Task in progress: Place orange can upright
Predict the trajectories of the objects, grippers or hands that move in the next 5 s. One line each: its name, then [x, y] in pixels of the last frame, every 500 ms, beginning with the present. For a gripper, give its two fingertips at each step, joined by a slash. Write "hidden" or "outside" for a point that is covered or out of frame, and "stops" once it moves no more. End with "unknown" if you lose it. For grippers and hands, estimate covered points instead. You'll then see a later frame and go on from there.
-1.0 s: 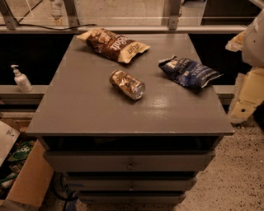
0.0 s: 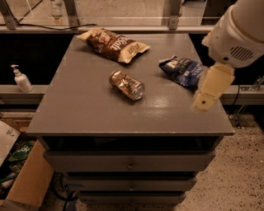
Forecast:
orange can: [127, 85] [128, 84] [128, 84] [128, 84] [129, 84] [128, 85] [128, 85] [127, 86] [126, 88] [125, 86] [123, 79]
robot gripper: [198, 111]/[203, 42] [164, 104]/[179, 42] [147, 101]/[164, 43] [134, 100]/[152, 45] [121, 99]/[140, 47] [107, 100]/[128, 53] [99, 103]/[123, 59] [105, 101]/[124, 68] [111, 99]/[126, 78] [113, 93]/[123, 78] [109, 85]/[118, 70]

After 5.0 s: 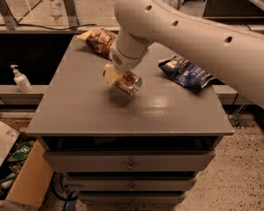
orange can: [123, 79] [118, 73] [113, 68] [115, 66] [117, 68] [121, 73] [125, 78] [126, 79] [127, 80] [127, 81] [127, 83]
robot gripper: [109, 85]/[118, 70] [103, 76]/[112, 63] [98, 66]/[106, 56] [100, 62]/[108, 54] [104, 63]/[112, 55] [108, 69]/[117, 60] [113, 75]/[122, 66] [114, 76]/[123, 67] [115, 77]/[125, 69] [117, 80]/[130, 69] [120, 89]/[146, 71]

